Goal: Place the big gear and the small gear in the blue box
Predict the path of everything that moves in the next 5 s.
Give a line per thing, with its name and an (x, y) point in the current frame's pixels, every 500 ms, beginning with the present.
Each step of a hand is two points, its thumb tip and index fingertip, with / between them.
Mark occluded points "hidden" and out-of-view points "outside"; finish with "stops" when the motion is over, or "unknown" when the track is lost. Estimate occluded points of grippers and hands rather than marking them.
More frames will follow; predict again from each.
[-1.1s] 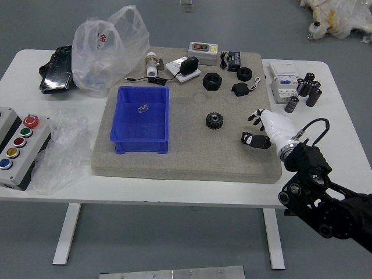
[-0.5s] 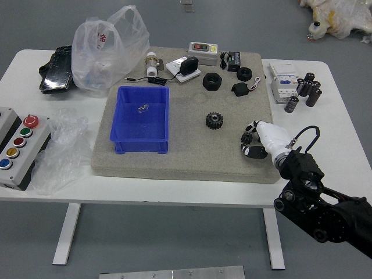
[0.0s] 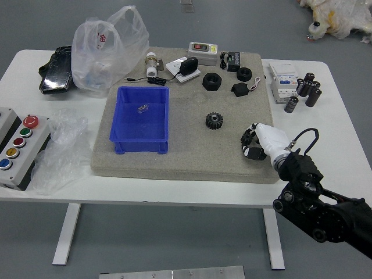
small black gear: (246, 139) (231, 122) (186, 99) (146, 106) (148, 123) (151, 138) stops
big black gear: (214, 121) (212, 122) (212, 122) hidden (212, 122) (212, 122) (212, 122) (212, 122) (211, 121) (198, 98) (134, 110)
white and black robot hand: (244, 147)/(244, 134) (228, 131)/(228, 116) (186, 110)/(182, 93) (149, 117)/(143, 98) (148, 131)/(145, 115) (169, 121)/(171, 92) (194, 119)/(201, 91) (202, 126)/(208, 104) (207, 130)/(209, 114) (196, 109)/(197, 88) (135, 123)/(129, 98)
human hand on the left: outside outside outside outside outside outside outside outside outside (23, 23)/(26, 28) (85, 70)/(87, 81)

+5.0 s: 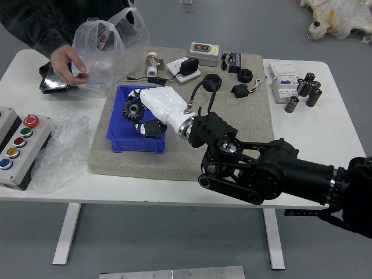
small black gear: (151, 138) hidden (156, 141) (158, 143) stops
big black gear: (134, 110) (141, 128) (134, 119) stops
blue plastic box: (138, 119) (138, 119) (139, 122) (141, 126) stops
white and black robot hand: (135, 123)/(129, 98) (146, 132)/(138, 109) (160, 122)/(157, 96) (212, 90)/(219, 66) (257, 91)/(263, 76) (300, 77)/(286, 72) (329, 67)/(301, 66) (341, 65)/(309, 65) (370, 69)/(329, 66) (359, 76)/(318, 76) (359, 71)/(318, 71)
human hand on the left: (85, 70)/(87, 81) (118, 82)/(108, 105) (122, 93)/(112, 114) (109, 77)/(111, 92) outside outside outside outside outside outside outside

